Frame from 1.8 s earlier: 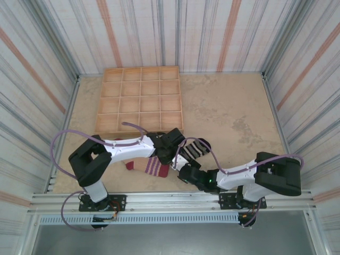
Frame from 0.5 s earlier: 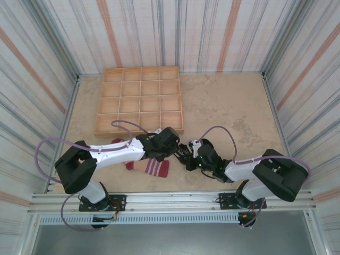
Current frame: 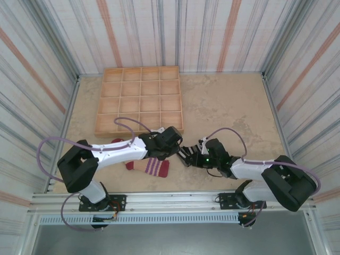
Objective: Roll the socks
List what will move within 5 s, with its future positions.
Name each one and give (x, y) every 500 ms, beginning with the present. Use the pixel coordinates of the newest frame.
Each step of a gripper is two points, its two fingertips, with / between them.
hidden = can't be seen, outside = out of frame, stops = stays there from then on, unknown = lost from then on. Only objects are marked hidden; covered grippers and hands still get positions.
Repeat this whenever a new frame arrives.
black sock with white stripes: (196, 153) (203, 158) (203, 158) (203, 158) (203, 158) (203, 156) (200, 152) (196, 151) (192, 152) (188, 153) (187, 153)
robot's left gripper: (168, 152)/(178, 147) (170, 154)/(179, 149) (185, 159)/(192, 156) (186, 160)/(193, 157) (188, 159)/(194, 157) (191, 156)/(192, 155) (186, 151)/(187, 150) (175, 153)/(177, 152) (169, 157)/(170, 156) (172, 159)/(173, 158) (174, 159)/(175, 158)
robot's right gripper: (187, 159)/(188, 160) (196, 164)/(197, 164) (196, 164)/(197, 165) (196, 164)/(197, 165) (197, 164)/(197, 165) (196, 160)/(200, 164) (201, 157)/(207, 161) (196, 144)/(202, 148) (181, 150)/(189, 147) (179, 167)/(186, 159) (178, 166)/(183, 160)

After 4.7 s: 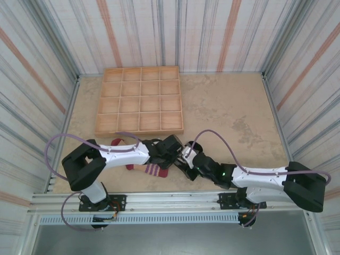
black sock with white stripes: (187, 153) (187, 153) (188, 153) (188, 153) (187, 154) (185, 154) (185, 154) (184, 152) (181, 150) (179, 148) (179, 147)
robot's left gripper: (173, 159)/(174, 158) (174, 159)/(175, 158) (174, 159)/(175, 158) (175, 157)/(176, 156) (170, 157)/(180, 150) (175, 147)/(184, 146) (181, 147)/(187, 148) (181, 151)/(185, 152) (181, 149)/(181, 149) (176, 145)/(176, 145) (174, 144)/(174, 144)
robot's right gripper: (178, 166)/(185, 159) (178, 166)/(184, 160) (178, 164)/(182, 160) (179, 162)/(180, 161) (179, 162)/(180, 162) (178, 163)/(179, 163) (178, 163)/(178, 163) (178, 163)/(178, 163) (179, 161)/(180, 161) (178, 157)/(178, 157) (179, 154)/(180, 154)

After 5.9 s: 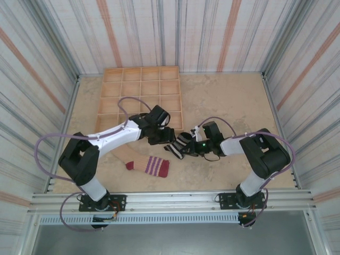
robot's left gripper: (162, 142)/(175, 140) (166, 151)/(175, 148) (170, 149)/(177, 144) (171, 149)/(177, 145) (173, 147)/(175, 146) (171, 150)/(173, 149) (170, 151)/(172, 150) (171, 151)/(173, 150) (171, 151)/(173, 150) (171, 151)/(173, 150) (164, 151)/(177, 143)
robot's right gripper: (181, 152)/(182, 152) (182, 152)/(182, 152) (182, 151)/(182, 152) (182, 151)/(182, 151) (182, 150)/(184, 151) (181, 150)/(189, 150) (180, 166)/(189, 159) (176, 161)/(183, 154) (173, 159)/(179, 152) (175, 156)/(177, 153) (176, 154)/(177, 153)

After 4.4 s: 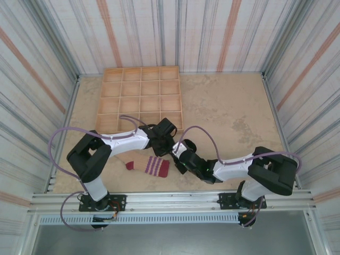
robot's left gripper: (171, 151)/(173, 150) (164, 153)/(177, 145) (165, 149)/(177, 142) (172, 150)/(181, 145) (177, 152)/(185, 147) (182, 149)/(183, 148) (179, 149)/(180, 148) (175, 151)/(176, 150) stops
robot's right gripper: (174, 157)/(179, 152) (176, 154)/(177, 153) (182, 153)/(183, 152) (185, 151)/(186, 151) (187, 151)/(188, 151) (188, 150)/(189, 151) (190, 152)/(198, 154) (186, 160)/(197, 155) (181, 160)/(189, 153) (176, 157)/(184, 150) (179, 153)/(181, 152)

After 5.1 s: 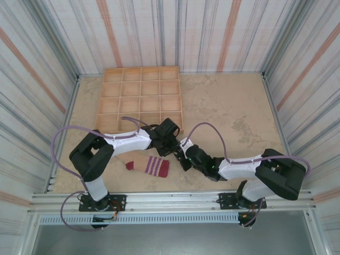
black sock with white stripes: (183, 152) (184, 150) (189, 149) (191, 150) (194, 150) (195, 149) (196, 150) (197, 150) (196, 149) (195, 148) (195, 140)
robot's left gripper: (175, 151)/(176, 149) (170, 151)/(181, 143) (172, 150)/(183, 144) (181, 151)/(191, 146) (185, 150)/(193, 146) (191, 149)/(195, 147) (193, 147)/(195, 147) (193, 147)/(195, 147) (192, 146)/(194, 146) (188, 147)/(198, 144) (181, 146)/(194, 142)
robot's right gripper: (179, 154)/(181, 152) (185, 154)/(186, 154) (192, 154)/(194, 154) (194, 154)/(196, 155) (198, 155)/(199, 155) (197, 154)/(199, 155) (196, 152)/(204, 157) (196, 152)/(207, 159) (193, 150)/(201, 154) (194, 151)/(196, 152) (197, 149)/(200, 151)

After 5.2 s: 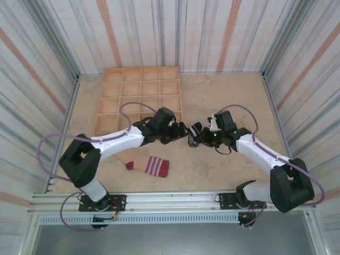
black sock with white stripes: (194, 135) (176, 116) (168, 120) stops
robot's left gripper: (176, 138)/(189, 133) (149, 143)/(162, 136) (137, 148)/(149, 140) (136, 151)/(148, 143) (133, 152)/(145, 143) (125, 159)/(136, 148) (120, 162)/(132, 150) (120, 163)/(131, 153) (123, 167)/(134, 158) (127, 168)/(136, 161) (128, 168)/(138, 161)
robot's right gripper: (195, 139)/(198, 140) (178, 120)/(180, 121) (169, 124)/(171, 125) (167, 126)/(170, 127) (167, 127)/(170, 128) (165, 125)/(174, 128) (163, 124)/(174, 126) (166, 155)/(175, 154) (167, 164)/(176, 164) (165, 164)/(174, 164) (164, 163)/(170, 164)

